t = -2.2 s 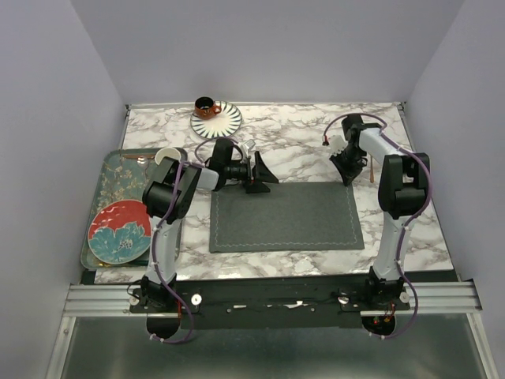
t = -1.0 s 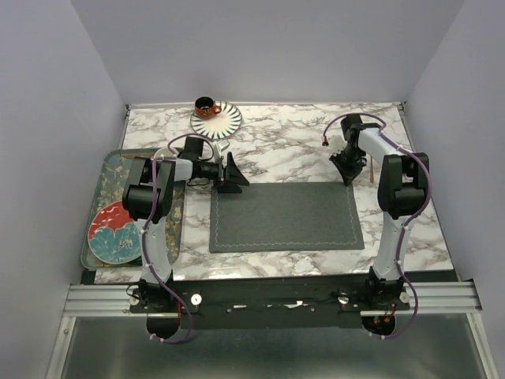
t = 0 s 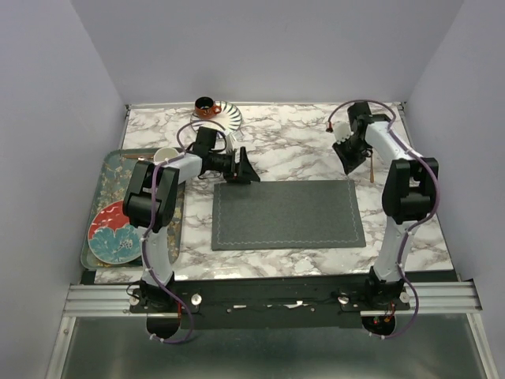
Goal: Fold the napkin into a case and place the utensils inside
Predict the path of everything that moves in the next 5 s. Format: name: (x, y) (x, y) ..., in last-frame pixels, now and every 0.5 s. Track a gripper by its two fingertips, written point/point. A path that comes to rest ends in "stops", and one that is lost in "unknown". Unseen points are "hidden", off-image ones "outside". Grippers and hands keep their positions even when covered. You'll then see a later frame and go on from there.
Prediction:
robot's left gripper: (250, 181)/(259, 179) (246, 176)/(246, 176) (225, 187)/(225, 187) (242, 182)/(243, 182) (245, 181)/(245, 181) (236, 189)/(236, 189) (234, 191)/(234, 191) (233, 191)/(233, 191) (233, 190)/(233, 190) (216, 188)/(225, 188) (208, 212)/(213, 211)
robot's right gripper: (346, 173)/(349, 171) (319, 168)/(322, 167) (318, 181)/(320, 181) (304, 172)/(312, 175) (260, 167)/(265, 177) (250, 168)/(253, 182) (251, 177)/(254, 187) (264, 179)/(268, 189) (282, 176)/(285, 187) (300, 173)/(310, 178) (338, 200)/(353, 205)

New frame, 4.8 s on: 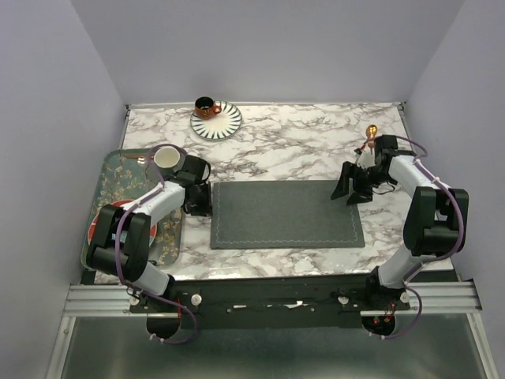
dark grey napkin: (286, 214) (286, 214) (287, 214) (274, 211) (281, 211) (290, 211) (304, 212) (304, 212) (285, 215) (274, 216) (272, 215)
robot's left gripper: (206, 214)/(211, 213) (211, 208)/(216, 208) (220, 209)/(220, 209) (205, 200)/(205, 200) (232, 194)/(232, 194) (279, 195)/(279, 195) (319, 198)/(319, 198) (269, 184)/(281, 184) (240, 191)/(251, 192) (233, 199)/(244, 203) (240, 194)/(243, 196)
robot's right gripper: (332, 197)/(346, 203) (344, 203)/(359, 208) (346, 202)/(361, 207) (344, 204)/(359, 209) (343, 205)/(358, 210) (343, 209)/(355, 214) (343, 212)/(353, 217) (341, 214)/(345, 215) (314, 227)/(315, 228) (307, 217)/(316, 220) (319, 201)/(329, 203)

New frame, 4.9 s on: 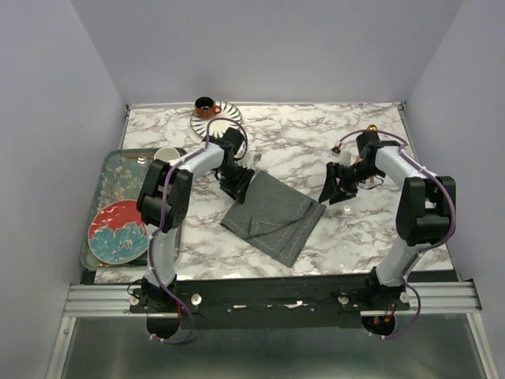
robot's left gripper: (236, 199)/(243, 202) (244, 171)/(251, 177) (231, 174)/(239, 181) (239, 196)/(243, 199) (240, 186)/(247, 194) (246, 200)/(253, 209) (247, 203)/(254, 212) (240, 225)/(243, 232) (244, 207)/(250, 218) (244, 215)/(249, 224) (230, 229)/(231, 241)
robot's right gripper: (319, 200)/(329, 203) (318, 197)/(326, 199) (318, 215)/(319, 215) (307, 239)/(310, 241) (305, 213)/(310, 215) (300, 220)/(306, 223) (300, 226)/(304, 228) stops

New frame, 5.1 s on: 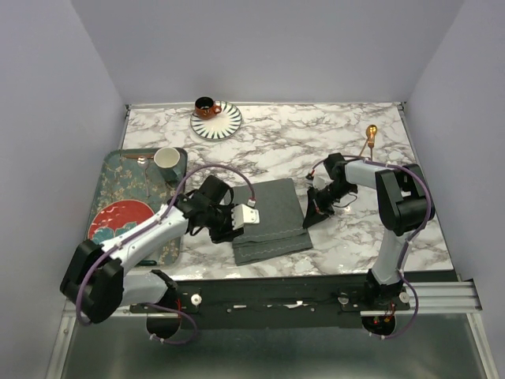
robot's left gripper: (232, 230)/(233, 240) (244, 231)/(245, 245) (246, 237)/(246, 249) (247, 241)/(247, 241) (249, 235)/(249, 235) (253, 247)/(253, 247) (252, 257)/(252, 257) (255, 254)/(255, 254) (250, 255)/(250, 264) (238, 219)/(244, 232) (218, 197)/(229, 201)
robot's right gripper: (304, 226)/(304, 226) (304, 225)/(304, 225) (304, 225)/(304, 225) (304, 223)/(304, 223) (305, 219)/(305, 219) (310, 227)/(310, 227) (309, 233)/(309, 233) (312, 230)/(312, 230) (309, 235)/(313, 236) (306, 216)/(312, 217) (298, 196)/(304, 196)

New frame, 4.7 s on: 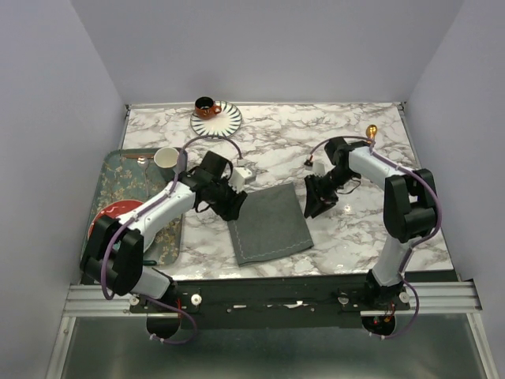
robot's left gripper: (230, 209)/(238, 218) (218, 202)/(229, 204) (223, 208)/(233, 209) (229, 207)/(232, 207) (231, 203)/(231, 203) (229, 199)/(229, 199) (227, 199)/(232, 199) (224, 195)/(232, 203) (253, 243)/(252, 258) (258, 244)/(255, 258) (255, 248)/(253, 258)
robot's right gripper: (305, 216)/(311, 216) (295, 188)/(302, 188) (293, 188)/(302, 188) (291, 190)/(300, 191) (292, 186)/(292, 186) (292, 184)/(292, 184) (290, 185)/(297, 186) (305, 207)/(312, 209) (307, 218)/(314, 220) stops

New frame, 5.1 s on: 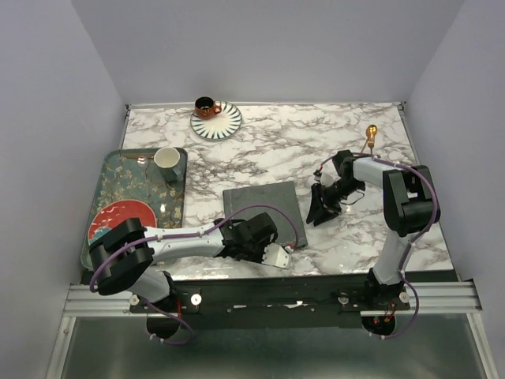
dark grey napkin: (263, 219) (263, 218) (264, 206) (264, 208) (264, 211) stops
robot's left gripper: (255, 249)/(253, 255) (255, 242)/(255, 242) (257, 159)/(257, 159) (254, 148)/(254, 148) (255, 189)/(255, 189) (249, 224)/(249, 224) (257, 198)/(257, 198) (244, 179)/(244, 179) (248, 186)/(248, 186) stops
robot's right gripper: (307, 221)/(314, 224) (308, 223)/(314, 226) (308, 223)/(314, 225) (308, 222)/(314, 225) (303, 218)/(310, 221) (300, 216)/(308, 222) (296, 214)/(303, 218) (297, 193)/(304, 194) (276, 195)/(286, 191) (269, 203)/(278, 192) (263, 205)/(269, 188)

